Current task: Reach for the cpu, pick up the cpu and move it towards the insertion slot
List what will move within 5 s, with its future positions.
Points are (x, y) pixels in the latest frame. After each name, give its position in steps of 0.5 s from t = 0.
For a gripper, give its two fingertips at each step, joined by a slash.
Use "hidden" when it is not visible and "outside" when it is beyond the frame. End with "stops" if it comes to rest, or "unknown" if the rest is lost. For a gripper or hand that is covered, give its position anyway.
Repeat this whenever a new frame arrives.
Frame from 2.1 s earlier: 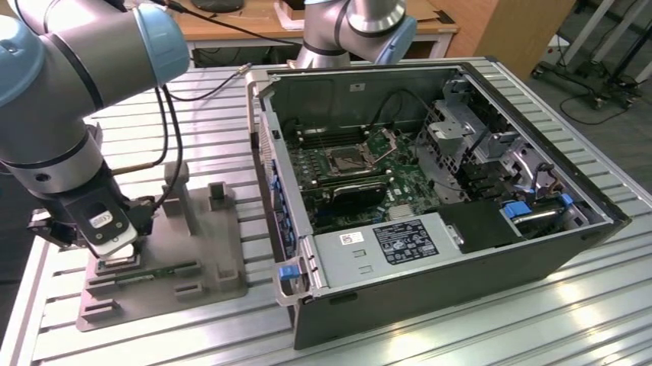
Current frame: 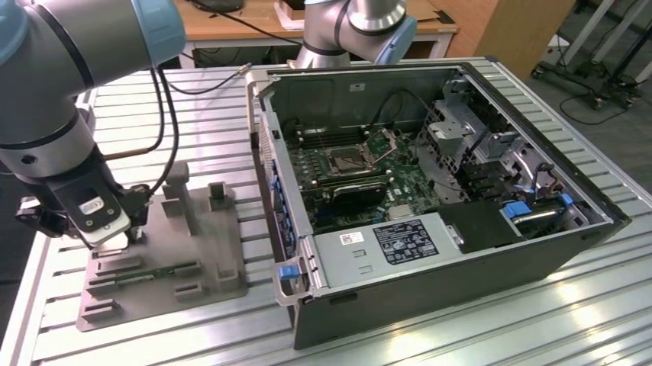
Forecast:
square silver CPU: (111, 243) (110, 242) (110, 242) (109, 241) (109, 240) (108, 238) (107, 236) (106, 235) (105, 233) stops

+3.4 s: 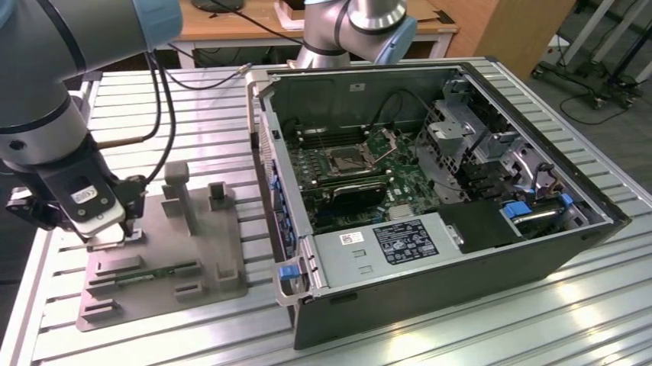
square silver CPU: (106, 235) (105, 233) (104, 231) (103, 230) (102, 229) (102, 229) (101, 227) (100, 226) (99, 224) stops

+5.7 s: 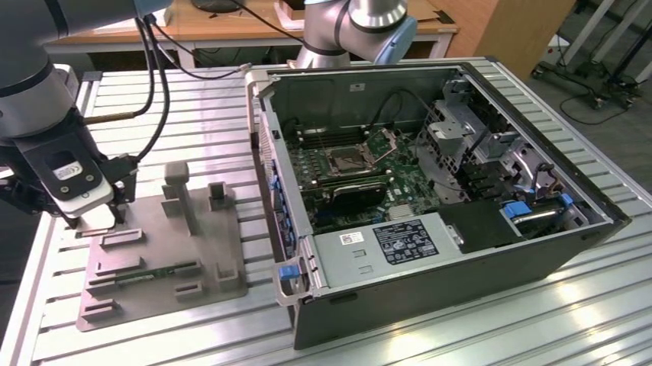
square silver CPU: (96, 219) (95, 218) (95, 216) (94, 216) (93, 215) (93, 214) (92, 213) (91, 211) stops

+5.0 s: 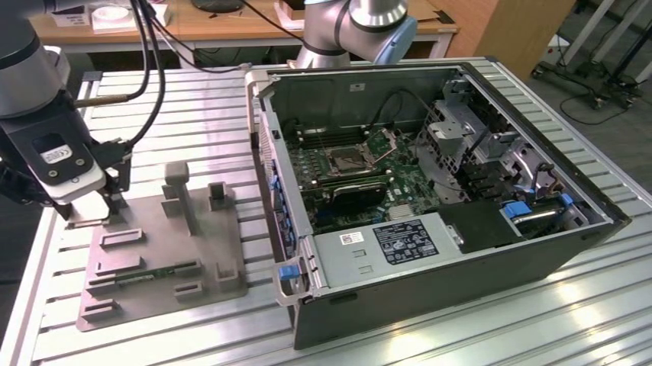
square silver CPU: (88, 208) (87, 207) (87, 206) (87, 205) (85, 204) (84, 202) (83, 201) (82, 200) stops

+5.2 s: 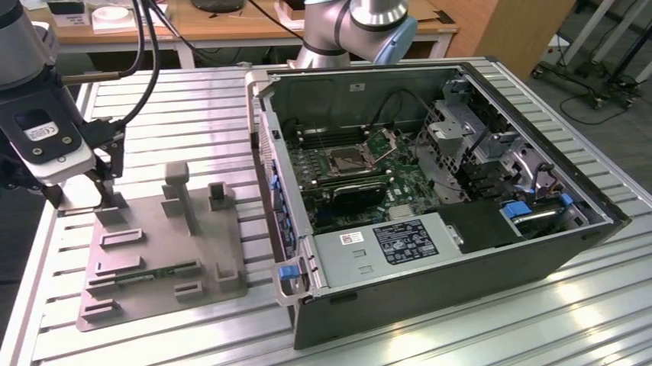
square silver CPU: (79, 195) (79, 195) (79, 195) (77, 193) (75, 190) (73, 188) (72, 186) (70, 183) (68, 180) (66, 178) (64, 174)
gripper: (142, 236)/(103, 242) (142, 236)/(103, 242) (141, 235)/(103, 241) (140, 233)/(101, 239) (139, 231)/(100, 237) (139, 230)/(99, 235) (138, 228)/(98, 233) (137, 225)/(96, 230) (136, 223)/(95, 228) stops

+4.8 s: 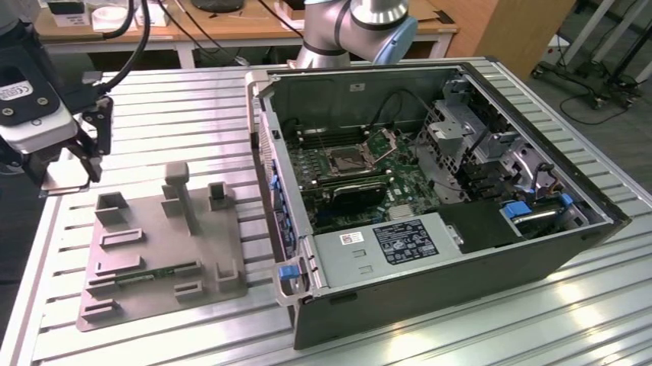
square silver CPU: (65, 176) (63, 172) (60, 169) (57, 165) (54, 161) (52, 157) (49, 153) (46, 149) (43, 145) (40, 142) (37, 138)
gripper: (134, 220)/(93, 225) (133, 217)/(91, 222) (131, 214)/(89, 219) (130, 211)/(88, 216) (129, 208)/(85, 213) (127, 204)/(83, 209) (125, 201)/(81, 206) (124, 198)/(79, 203) (123, 195)/(77, 200) (122, 192)/(76, 197) (120, 189)/(74, 194)

